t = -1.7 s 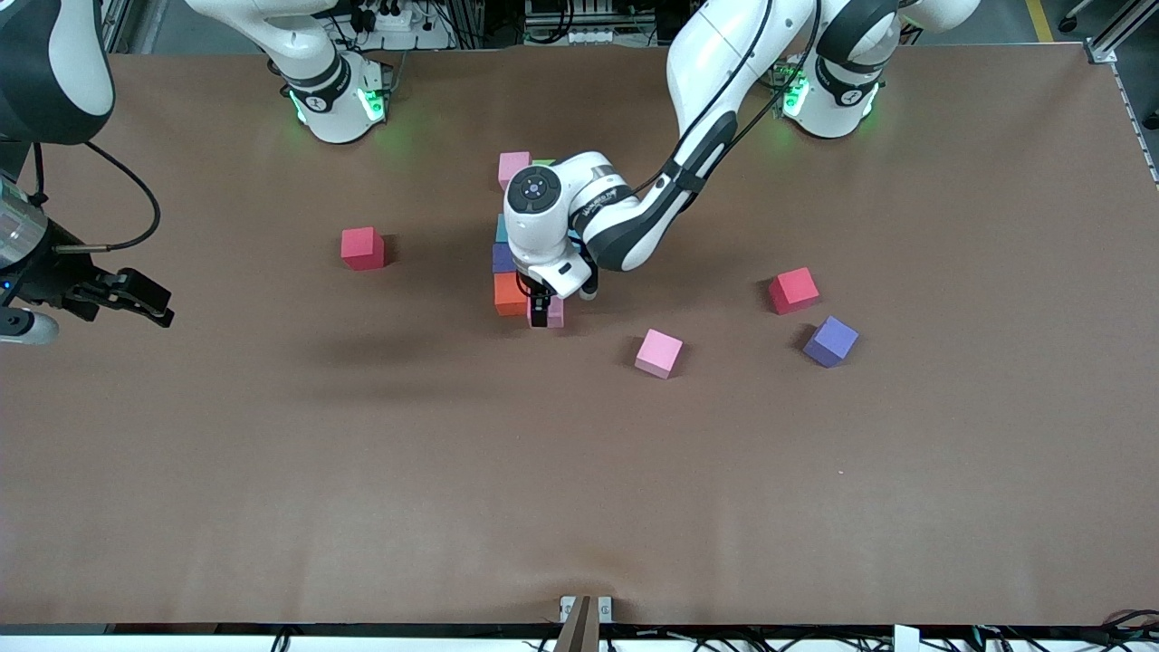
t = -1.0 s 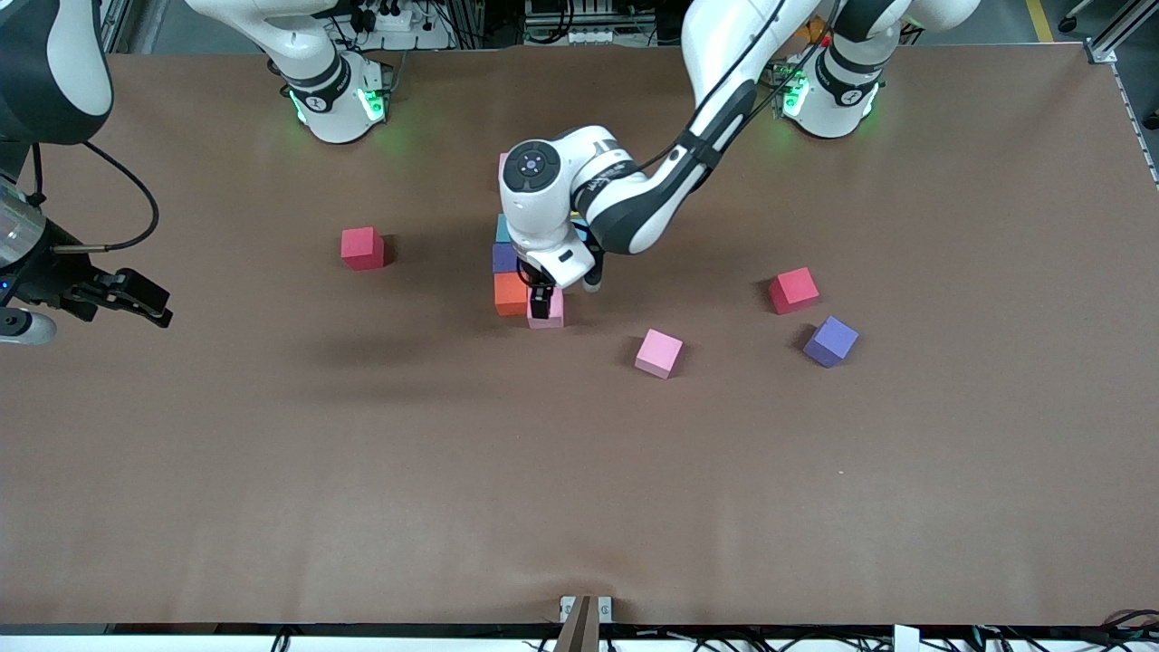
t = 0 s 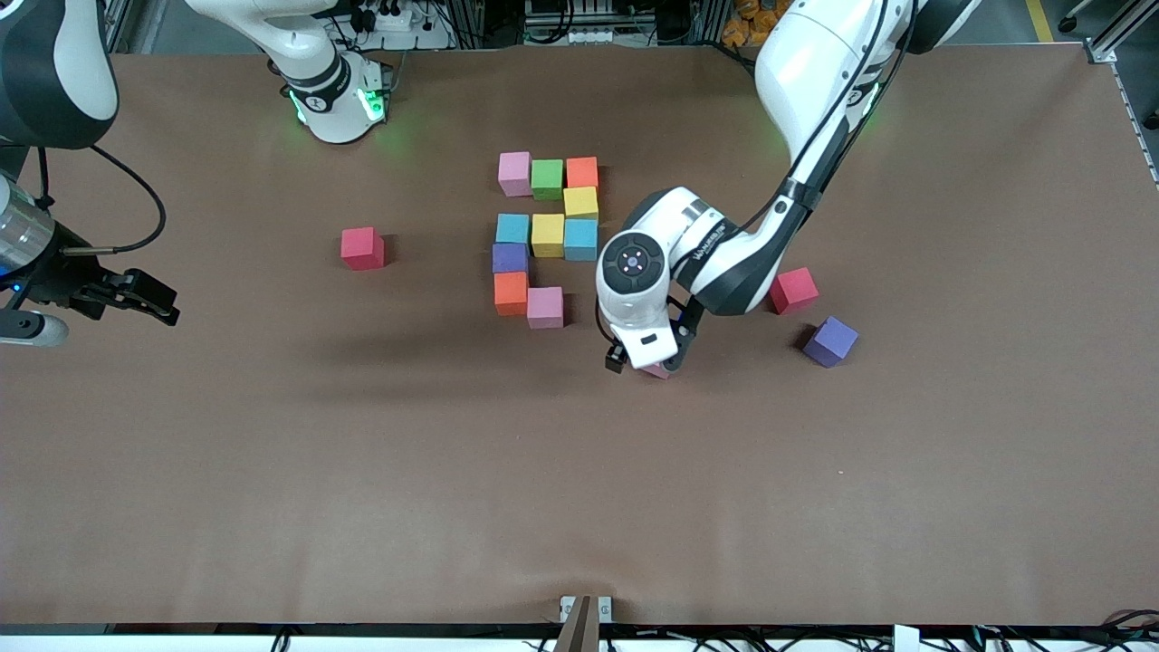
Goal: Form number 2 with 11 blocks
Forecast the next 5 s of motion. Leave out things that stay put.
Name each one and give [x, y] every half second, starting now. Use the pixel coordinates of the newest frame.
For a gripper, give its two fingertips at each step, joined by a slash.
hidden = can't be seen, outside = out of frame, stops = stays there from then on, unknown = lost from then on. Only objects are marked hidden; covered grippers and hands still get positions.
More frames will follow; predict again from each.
pink block: [659, 353] [659, 353] [659, 353] [659, 353] [659, 353] [659, 353] [653, 346] [625, 318] [606, 308] [592, 302] [587, 299]
robot's left gripper: [621, 358]/[641, 313] [646, 362]/[664, 317] [662, 380]/[675, 333] [660, 376]/[673, 330] [660, 372]/[673, 327] [661, 367]/[671, 332] [661, 360]/[668, 332] [630, 328]/[634, 301] [604, 313]/[606, 286] [599, 311]/[600, 284] [595, 307]/[595, 281]

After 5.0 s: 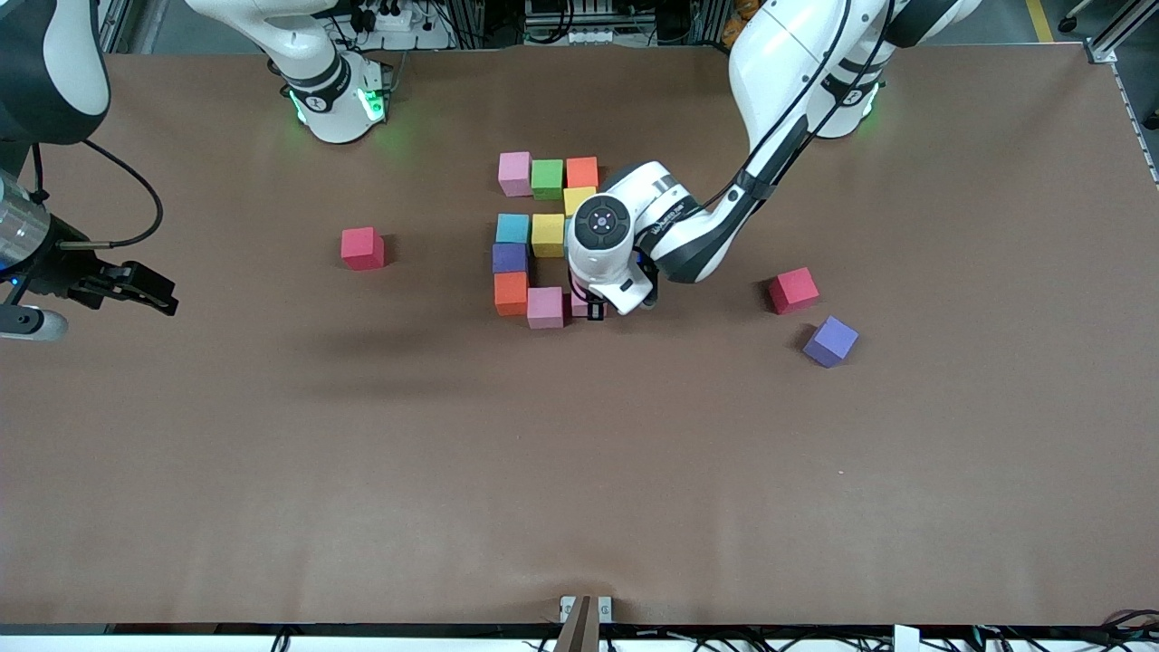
robot's left gripper: [595, 307]/[595, 281] [589, 306]/[589, 280] [586, 311]/[586, 285] [585, 312]/[585, 286] [585, 312]/[585, 286] [584, 320]/[585, 277] [584, 320]/[587, 275] [621, 321]/[632, 271] [697, 329]/[722, 277] [766, 308]/[809, 261] [851, 262]/[915, 228]

